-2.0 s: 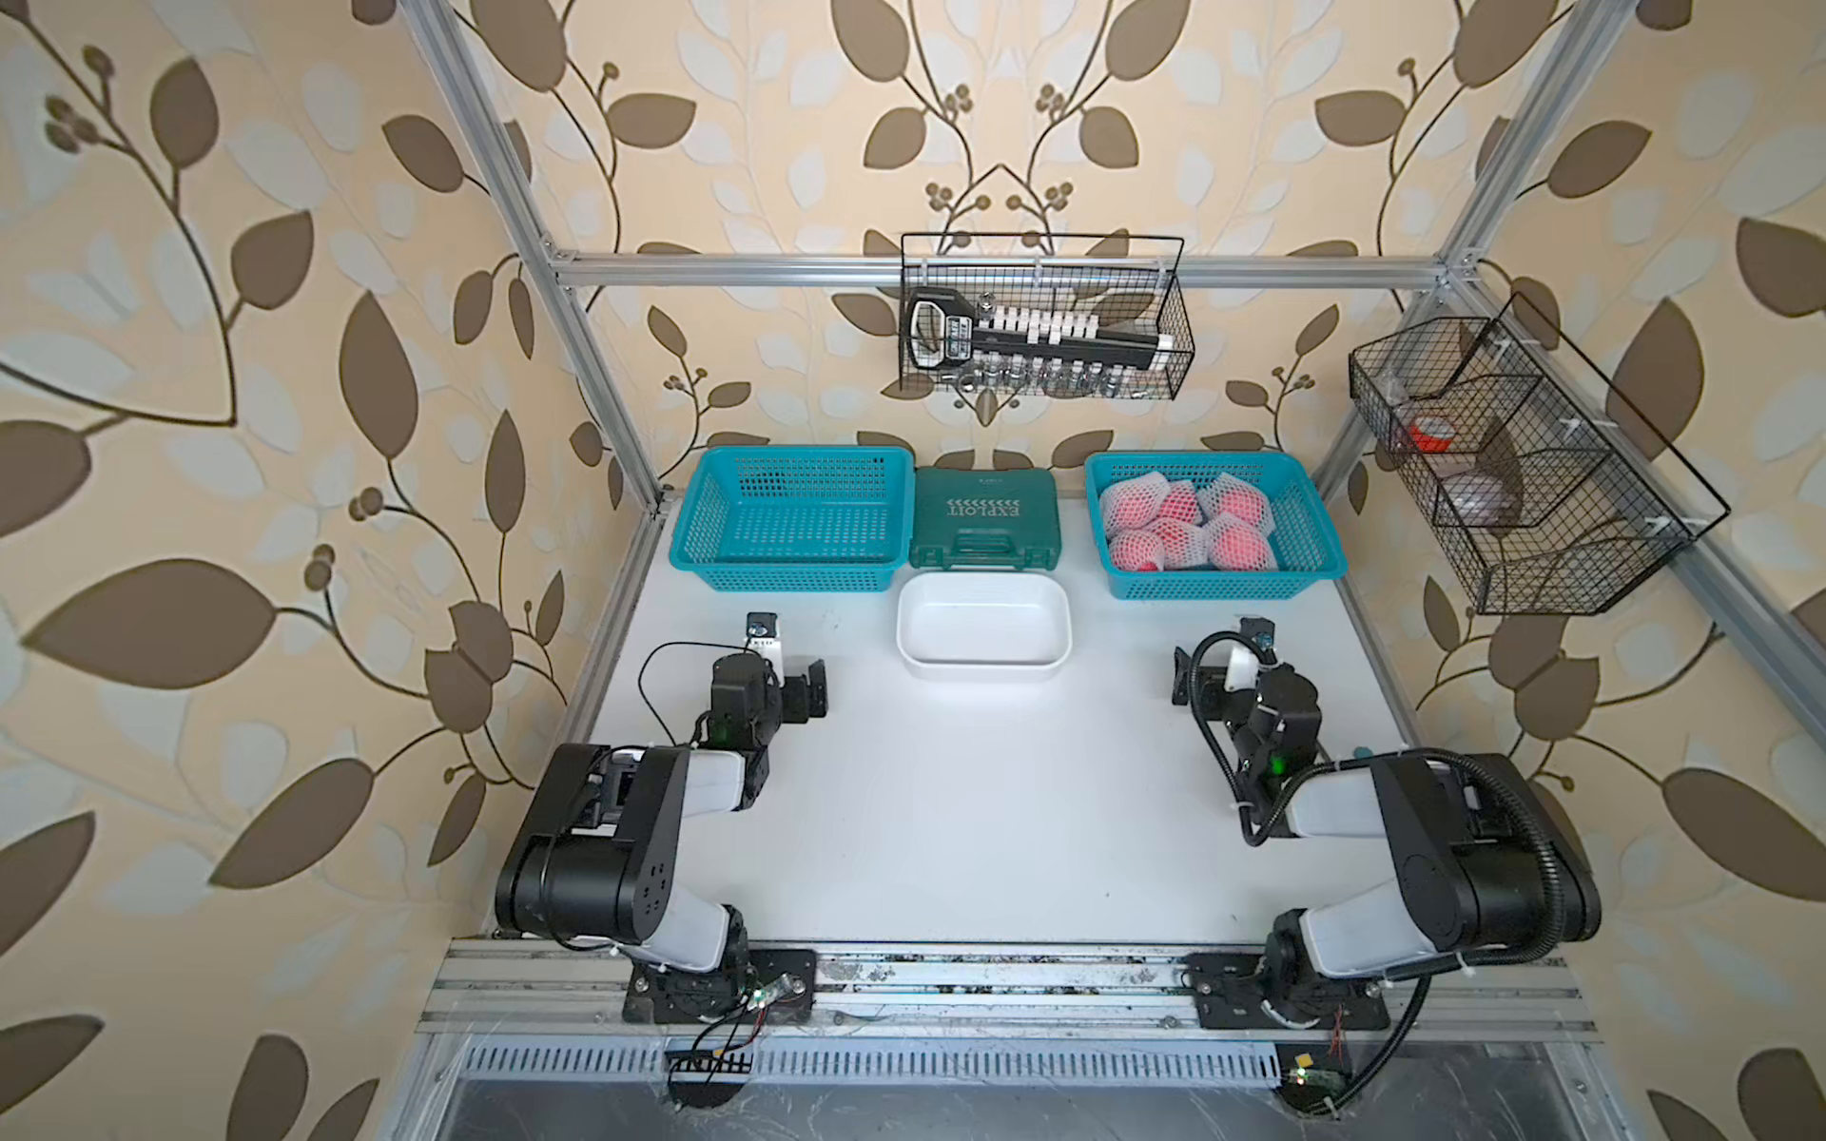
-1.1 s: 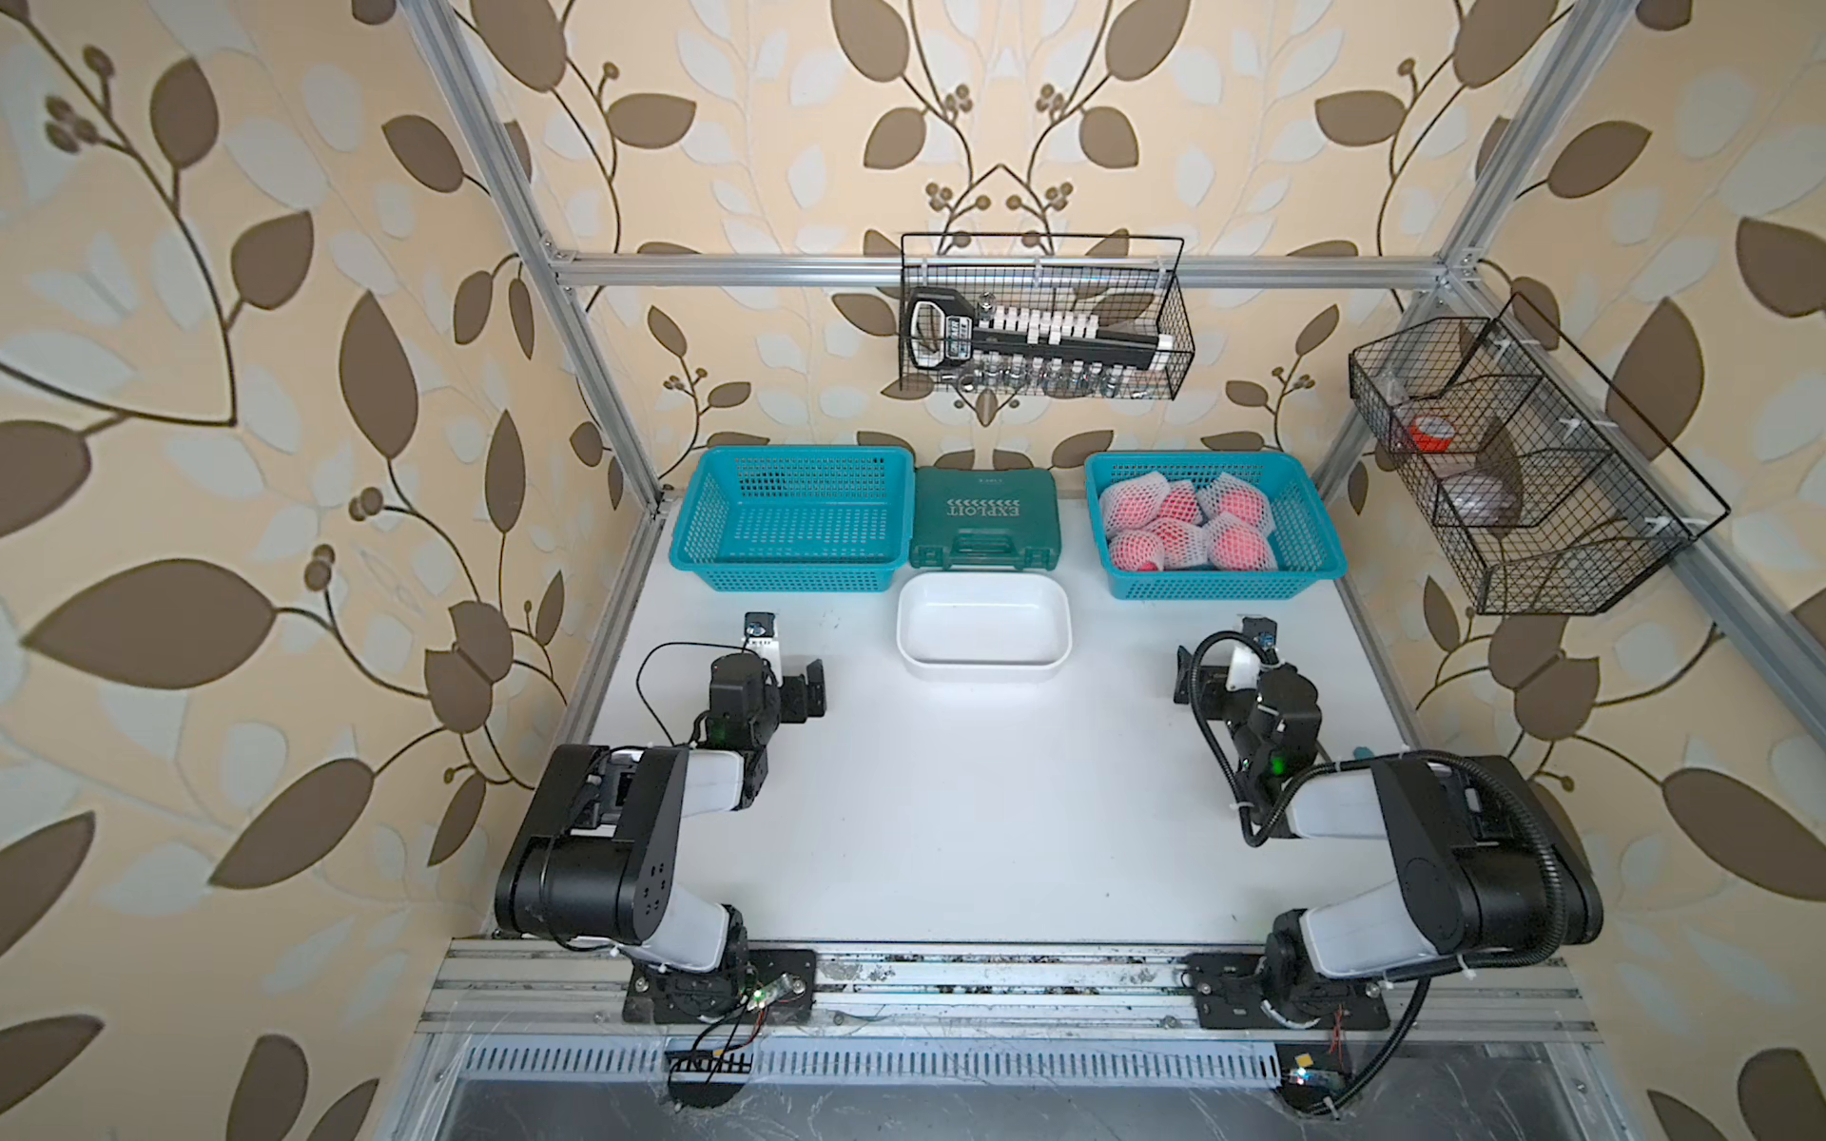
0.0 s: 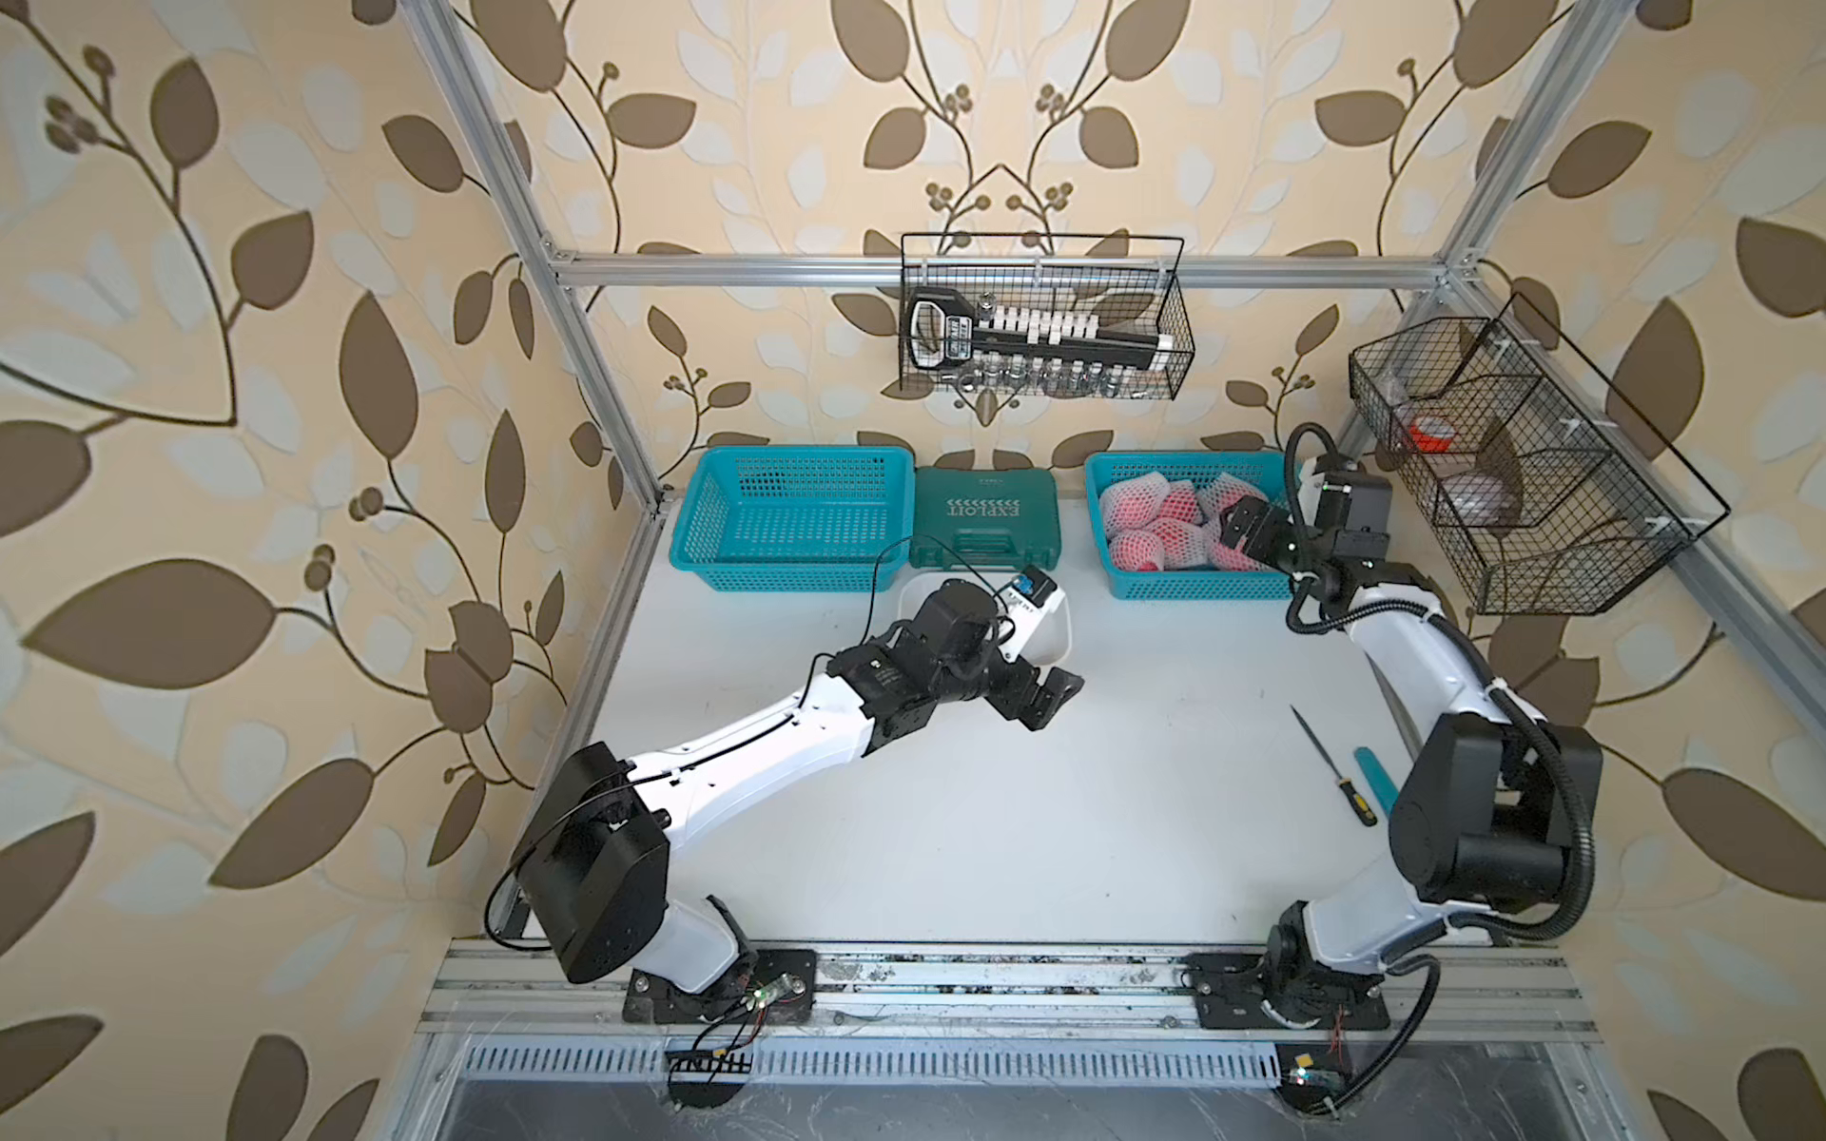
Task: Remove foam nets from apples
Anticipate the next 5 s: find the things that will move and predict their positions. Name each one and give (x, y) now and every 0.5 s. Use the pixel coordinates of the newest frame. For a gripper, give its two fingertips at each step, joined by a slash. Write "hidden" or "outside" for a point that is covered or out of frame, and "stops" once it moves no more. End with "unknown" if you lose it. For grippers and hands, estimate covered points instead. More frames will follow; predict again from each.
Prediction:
red apple: (1238, 548) (1238, 548) (1238, 548) (1238, 548) (1238, 548) (1238, 548) (1238, 546) (1242, 531) (1231, 523) (1141, 597) (1024, 754)
white foam net: (1235, 545) (1235, 545) (1235, 545) (1235, 545) (1235, 545) (1235, 545) (1235, 543) (1240, 530) (1231, 523) (1140, 597) (1021, 754)
robot's left gripper: (1024, 636)/(1080, 684) (1027, 643)/(1080, 693) (1025, 644)/(1078, 696) (1023, 654)/(1075, 705) (1020, 661)/(1071, 712) (1019, 661)/(1070, 713) (1005, 654)/(1059, 705) (997, 648)/(1053, 699) (996, 642)/(1053, 693) (958, 687)/(1015, 734) (915, 740)/(972, 786)
robot's right gripper: (1224, 513)/(1286, 540) (1214, 514)/(1275, 534) (1211, 530)/(1273, 544) (1216, 528)/(1278, 540) (1211, 531)/(1265, 543) (1212, 534)/(1260, 545) (1214, 533)/(1259, 545) (1220, 525)/(1265, 537) (1229, 485)/(1275, 500) (1090, 575)/(1136, 575) (1007, 758)/(1048, 738)

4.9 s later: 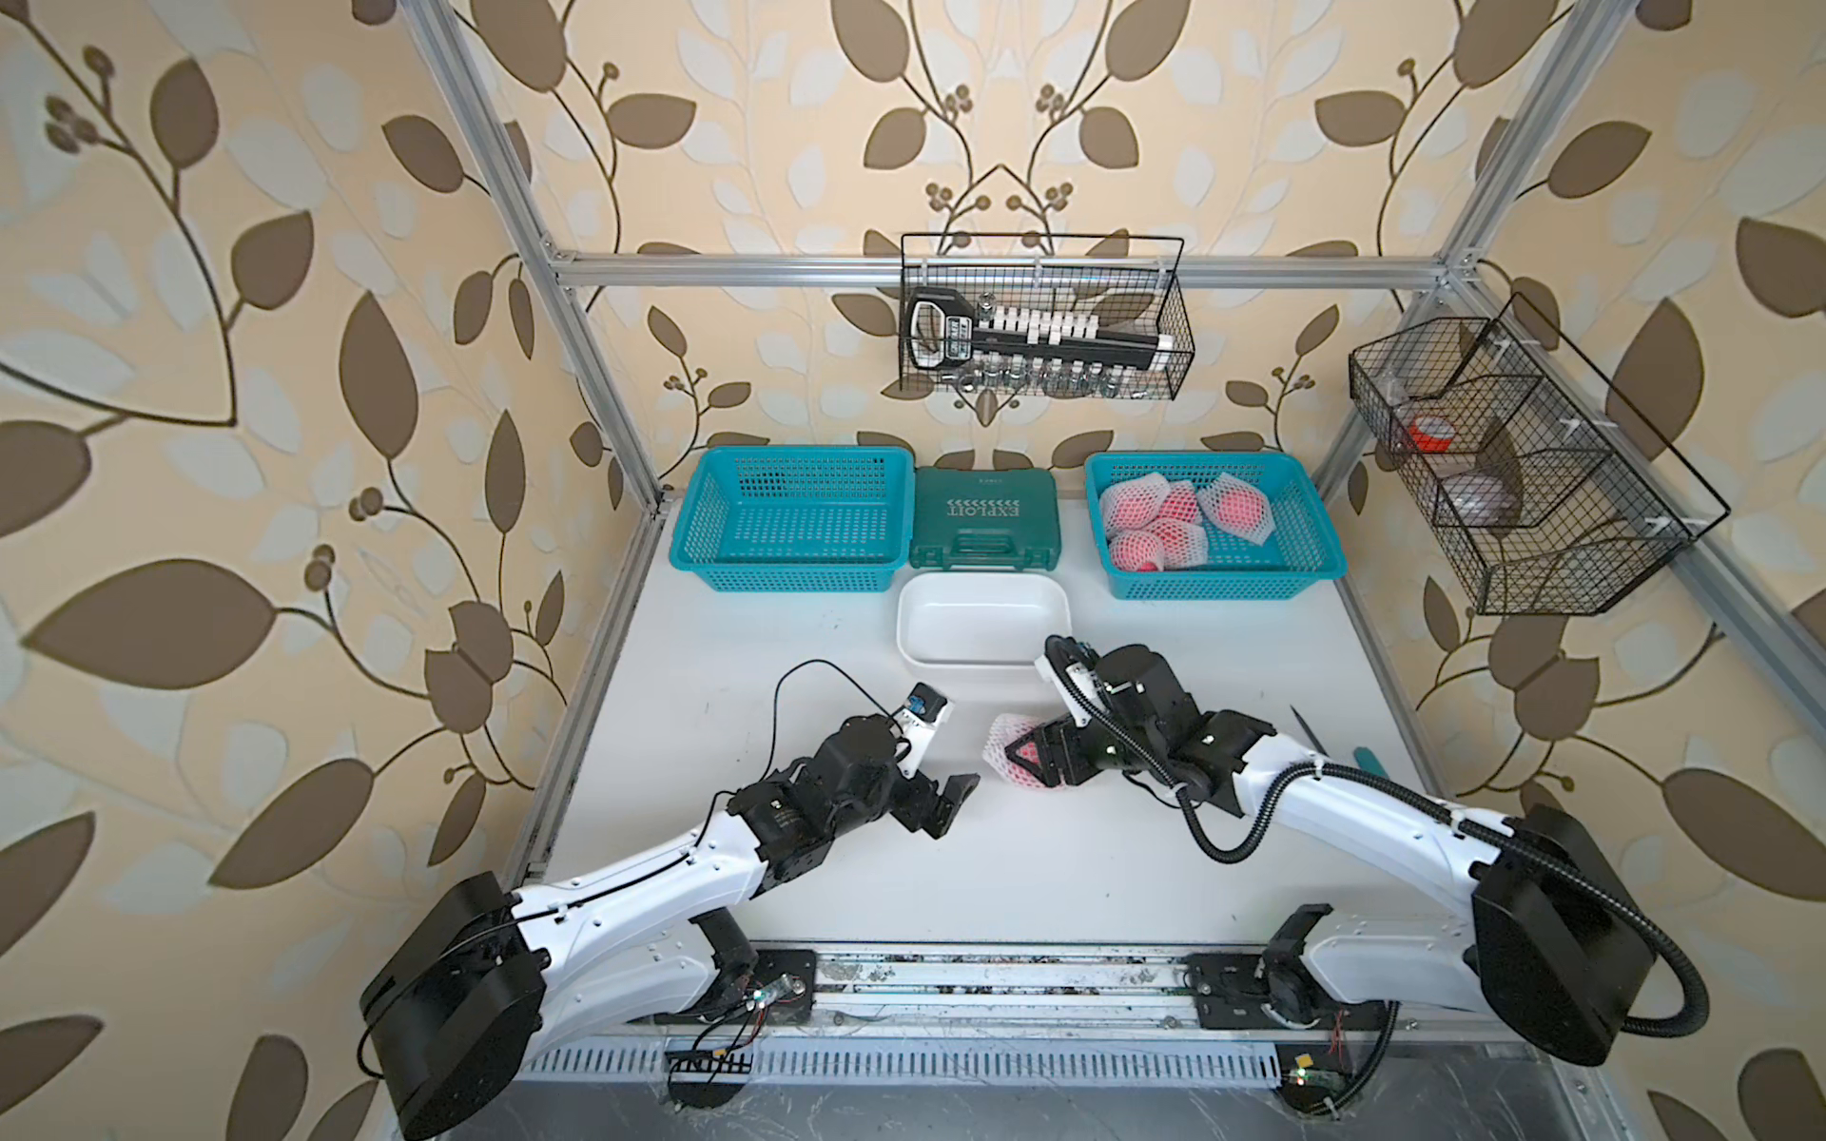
red apple: (1024, 750) (1024, 770) (1022, 767) (1024, 767) (1022, 767) (1019, 765) (1009, 760) (989, 753) stops
white foam net: (1021, 750) (1019, 767) (1014, 765) (1018, 767) (1016, 765) (1011, 762) (1001, 757) (985, 753) stops
robot's right gripper: (1010, 750)/(1050, 731) (977, 763)/(1034, 736) (1067, 709)/(1112, 712) (1066, 775)/(1089, 789) (1051, 786)/(1061, 793) (1056, 780)/(1059, 781) (1048, 751)/(1049, 751) (1007, 745)/(1010, 745) (976, 735)/(988, 734) (1008, 701)/(1050, 696) (988, 755)/(1030, 754)

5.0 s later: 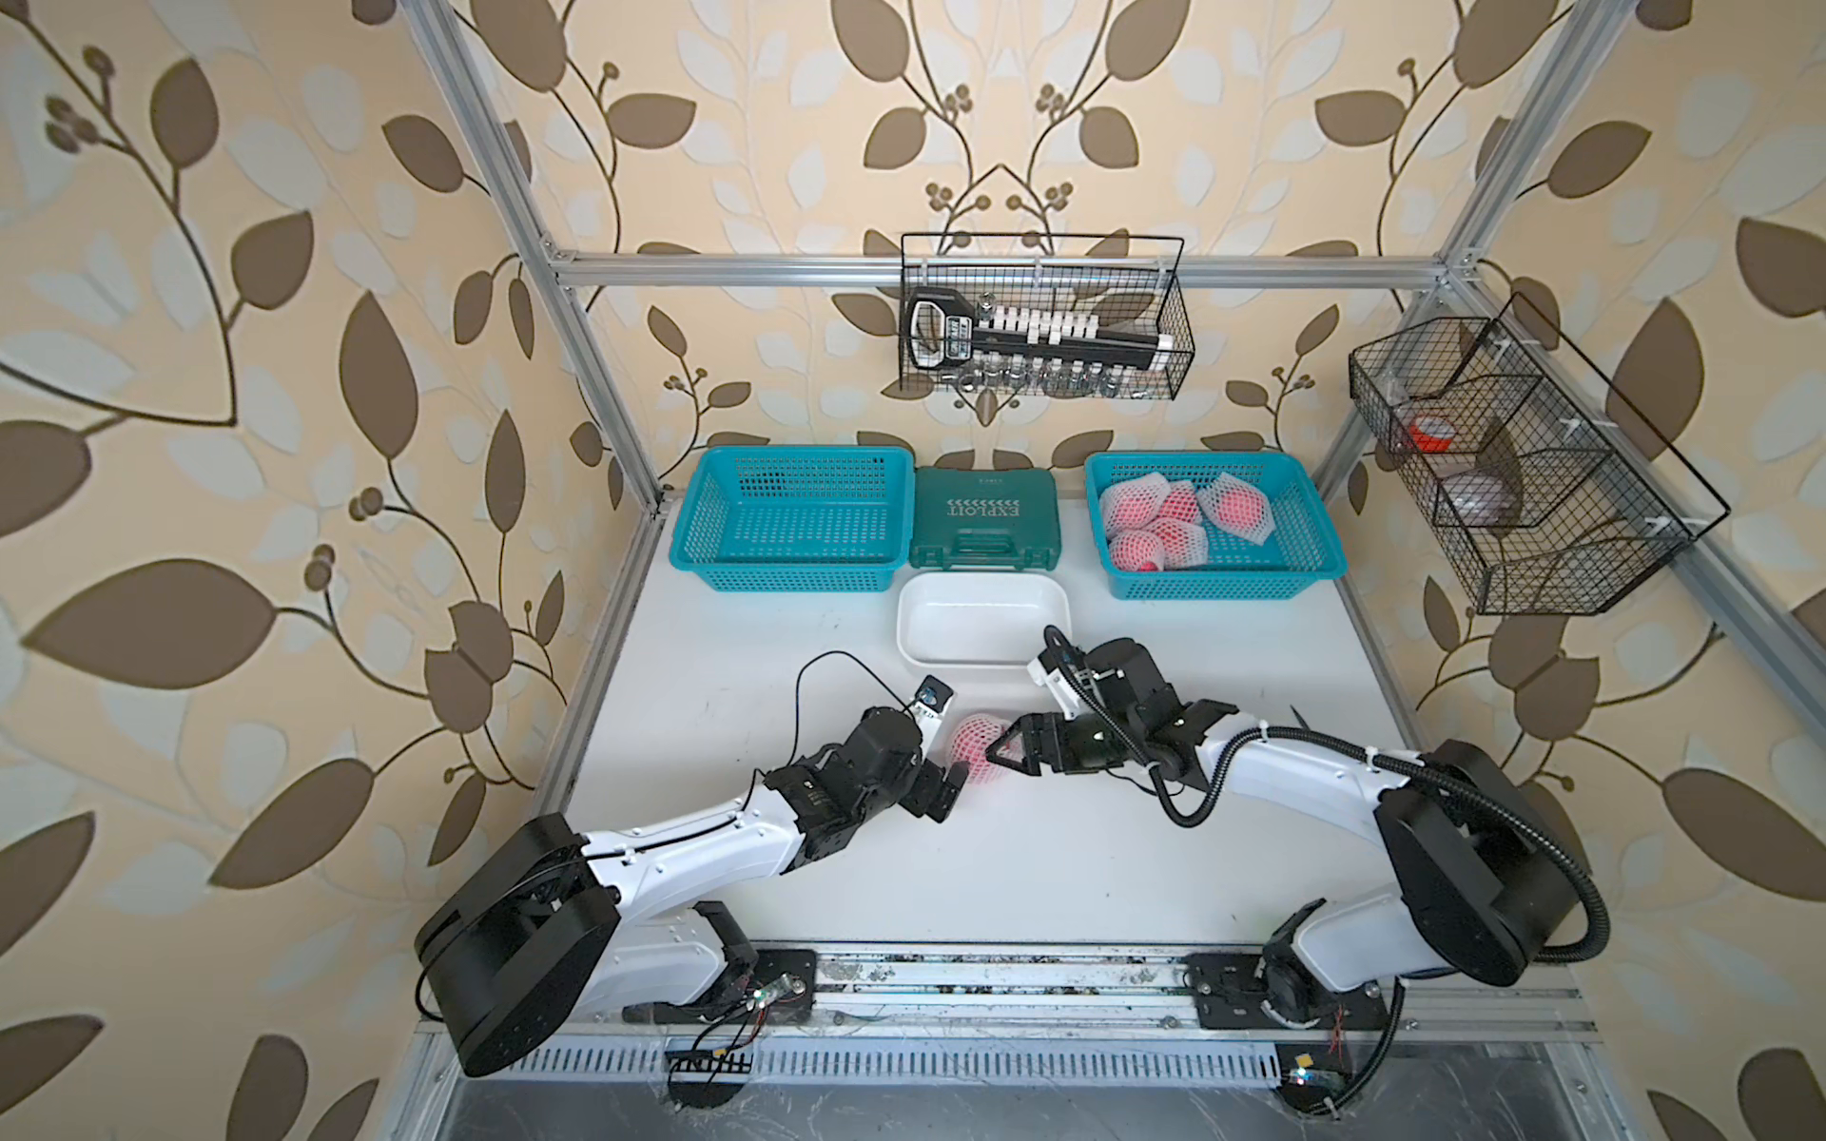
robot's right gripper: (988, 755)/(1030, 754) (981, 740)/(1011, 737) (983, 742)/(998, 740) (1003, 728)/(1007, 727) (1014, 716)/(1017, 715) (1002, 718)/(1005, 717) (1000, 706)/(1003, 705) (998, 697)/(1000, 697) (1002, 705)/(1004, 704) (989, 723)/(1019, 715) (961, 727)/(1018, 702)

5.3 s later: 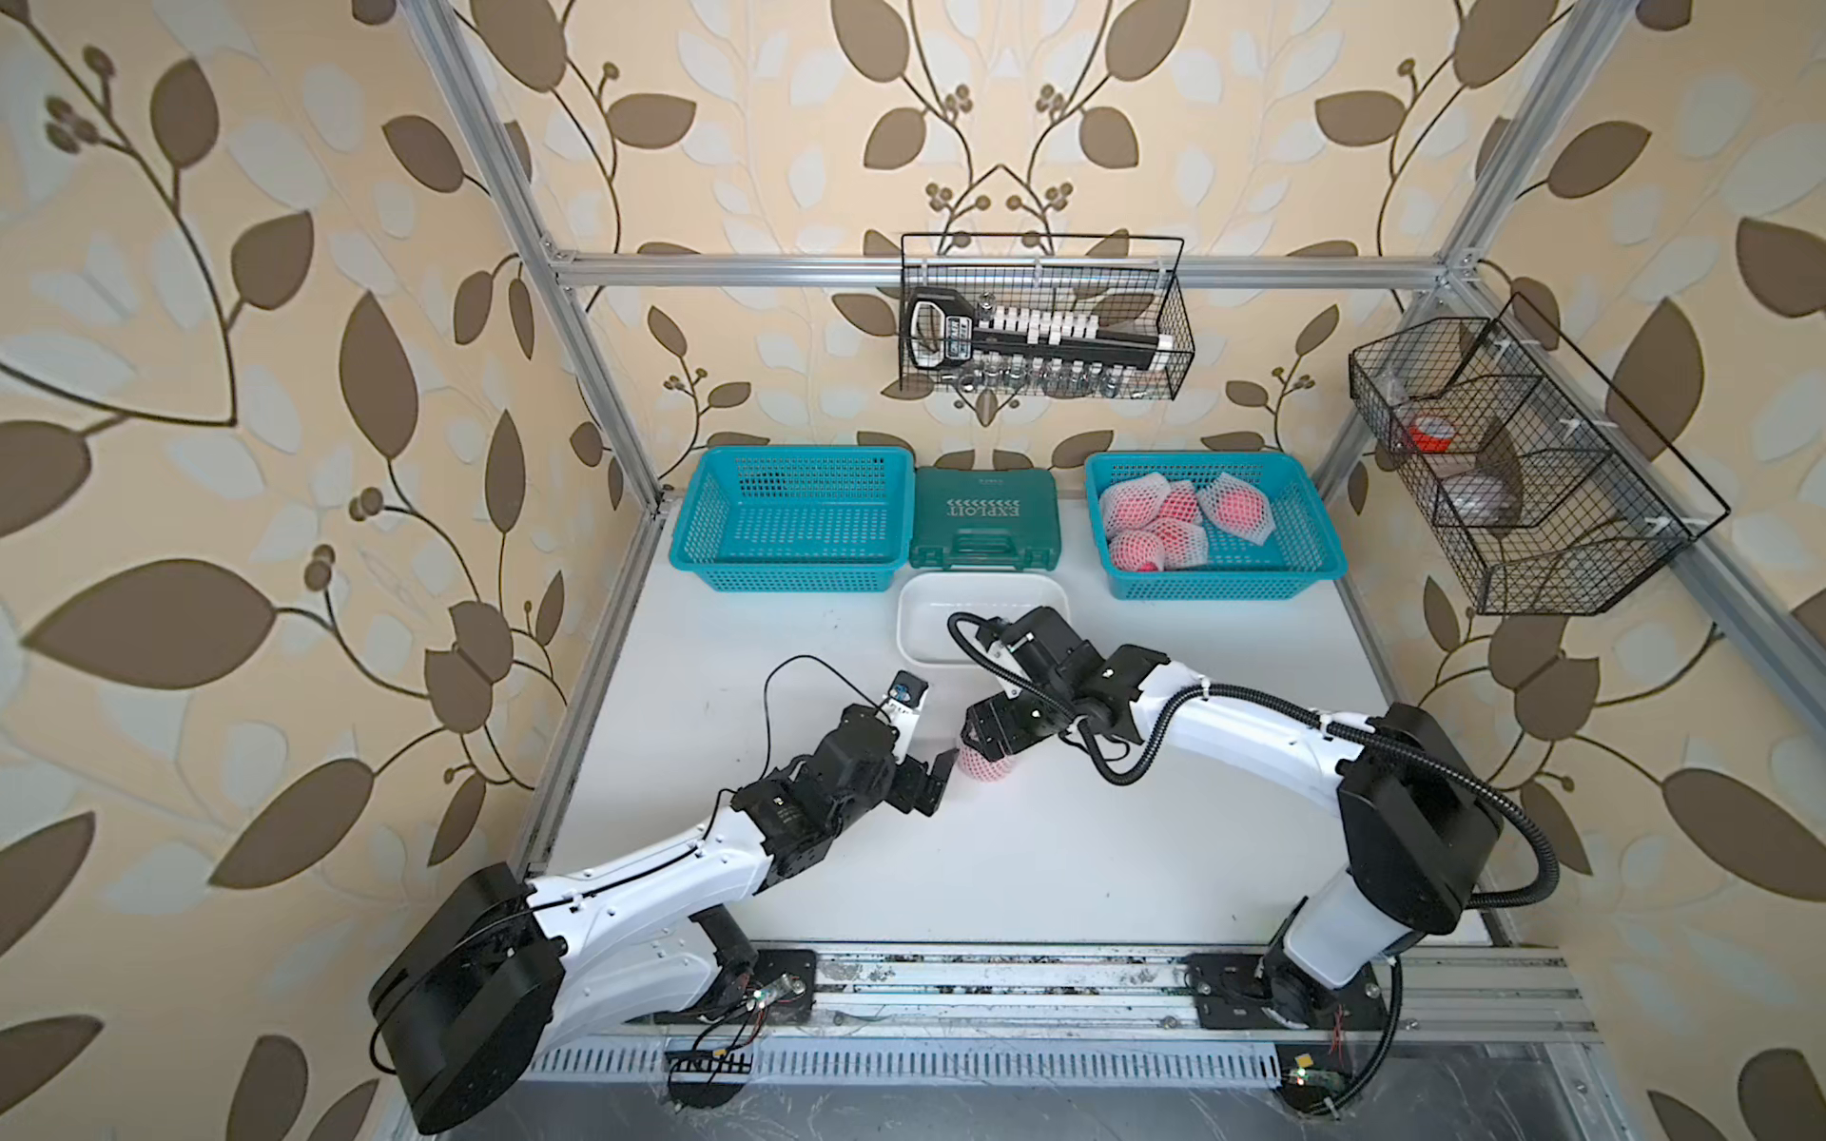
red apple: (984, 750) (981, 753) (975, 750) (973, 750) (973, 750) (973, 750) (973, 750) (973, 750) (973, 750) (965, 696) (956, 633)
white foam net: (987, 747) (984, 745) (992, 669) (998, 593) (990, 610) (1004, 625) stops
robot's left gripper: (891, 716)/(954, 753) (891, 716)/(954, 753) (890, 712)/(954, 749) (886, 703)/(952, 736) (883, 703)/(950, 736) (885, 710)/(950, 743) (912, 718)/(973, 756) (939, 725)/(996, 765) (958, 723)/(1009, 759) (966, 726)/(1002, 753) (940, 616)/(982, 638)
robot's right gripper: (964, 738)/(1014, 714) (985, 724)/(988, 723) (1001, 675)/(1003, 674) (994, 579)/(995, 580) (965, 584)/(981, 593) (991, 601)/(1040, 608) (1019, 577)/(1077, 577) (1062, 677)/(1117, 668) (1059, 695)/(1113, 674) stops

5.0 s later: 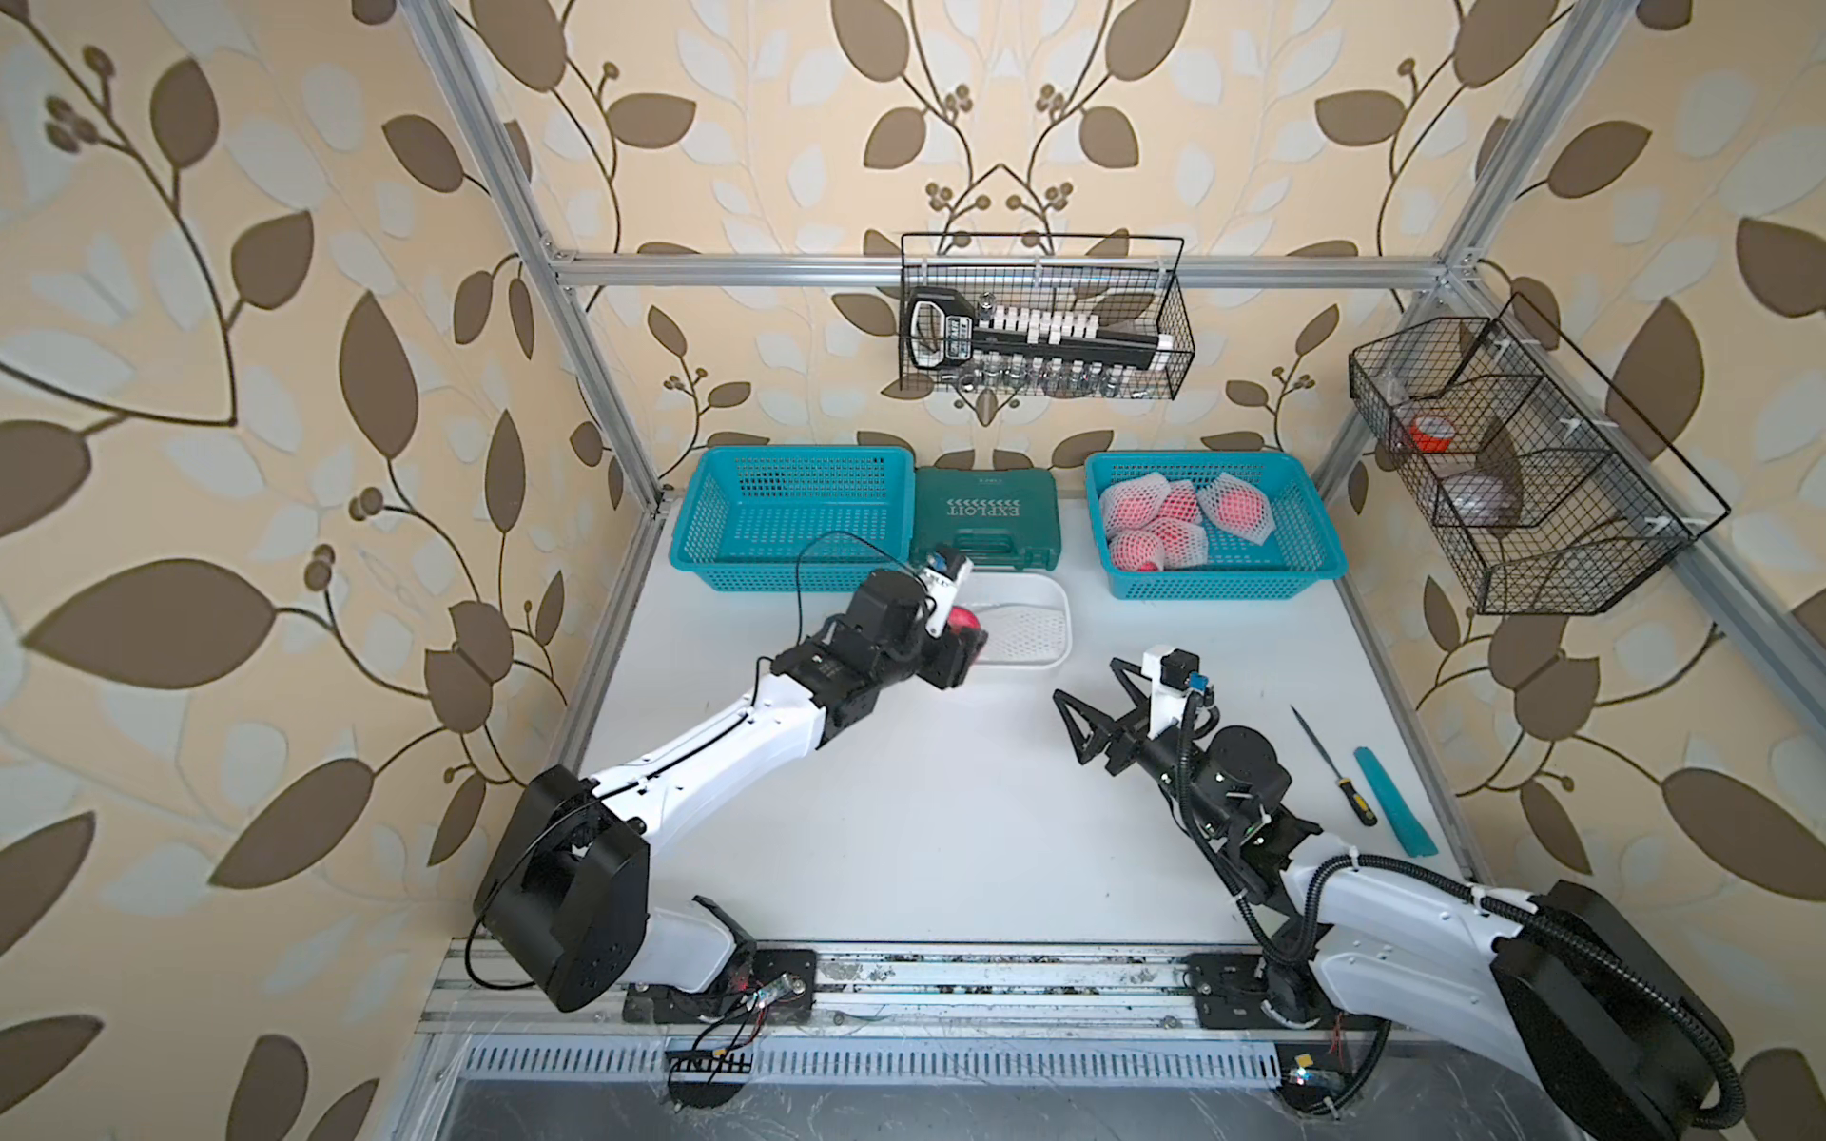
red apple: (956, 633) (857, 533) (855, 524) (860, 539) stops
robot's left gripper: (940, 615)/(982, 638) (830, 508)/(871, 512) (848, 509)/(885, 513) (845, 521)/(900, 525) (826, 518)/(887, 519) (941, 637)/(1008, 663) (991, 704)/(1051, 747) (991, 713)/(1049, 758) stops
robot's right gripper: (1056, 694)/(1110, 664) (1060, 690)/(1115, 661) (1065, 688)/(1121, 659) (1066, 688)/(1121, 659) (1094, 667)/(1154, 653) (1197, 511)/(1252, 538) (1174, 493)/(1230, 511) (1147, 516)/(1195, 537) (1125, 530)/(1171, 551) stops

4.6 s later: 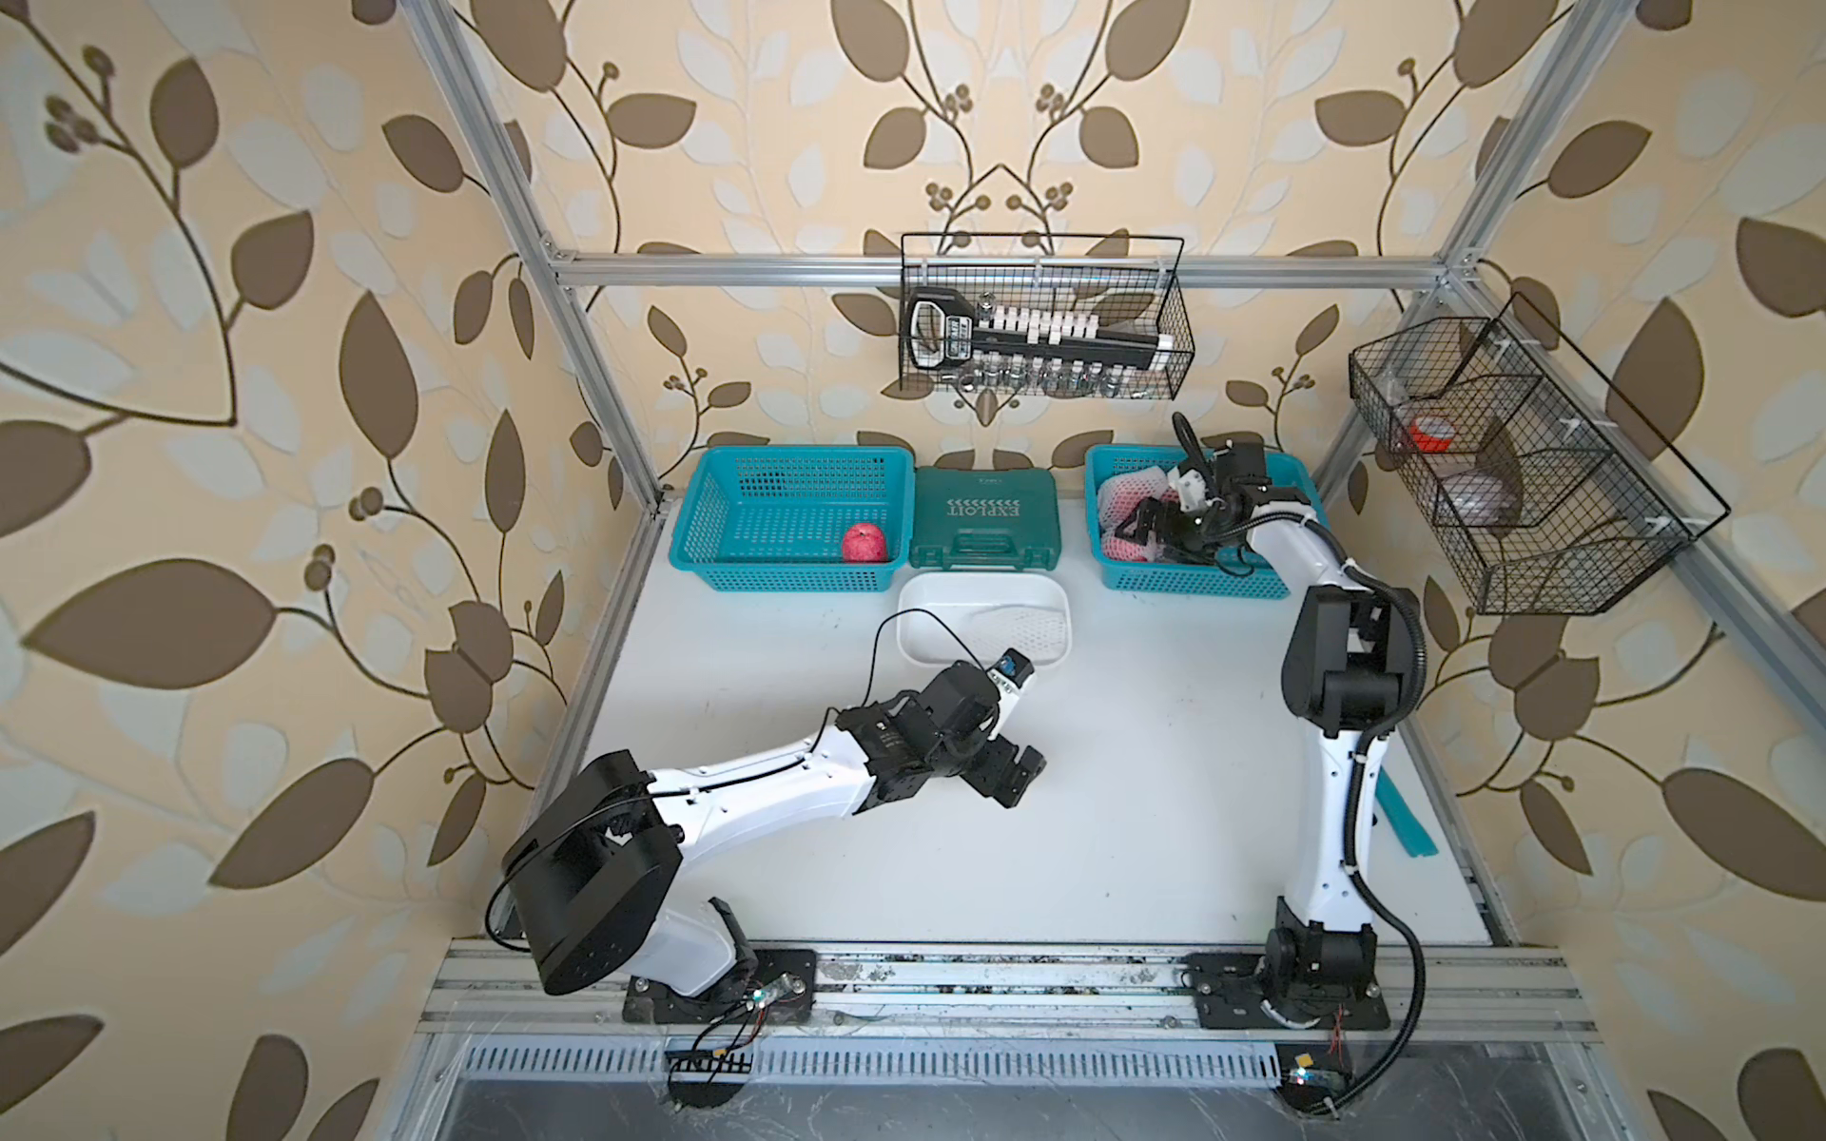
apple in foam net: (1130, 542) (1130, 542) (1130, 542) (1134, 539) (1140, 536) (1144, 536) (1084, 606) (1009, 743) (973, 884) (896, 919) (896, 919)
robot's left gripper: (984, 721)/(1041, 766) (983, 721)/(1041, 766) (983, 721)/(1041, 765) (982, 721)/(1041, 764) (980, 717)/(1039, 760) (978, 715)/(1037, 758) (942, 713)/(1006, 751) (862, 722)/(931, 732) (873, 735)/(939, 748) (871, 736)/(935, 747) (851, 718)/(917, 720)
robot's right gripper: (1119, 530)/(1165, 551) (1118, 532)/(1160, 551) (1118, 532)/(1151, 549) (1128, 523)/(1156, 540) (1139, 506)/(1166, 523) (1144, 511)/(1172, 529) (1091, 572)/(1121, 581) (993, 743)/(1021, 726) (976, 769)/(1008, 750) (941, 946)/(956, 868) (903, 973)/(922, 890)

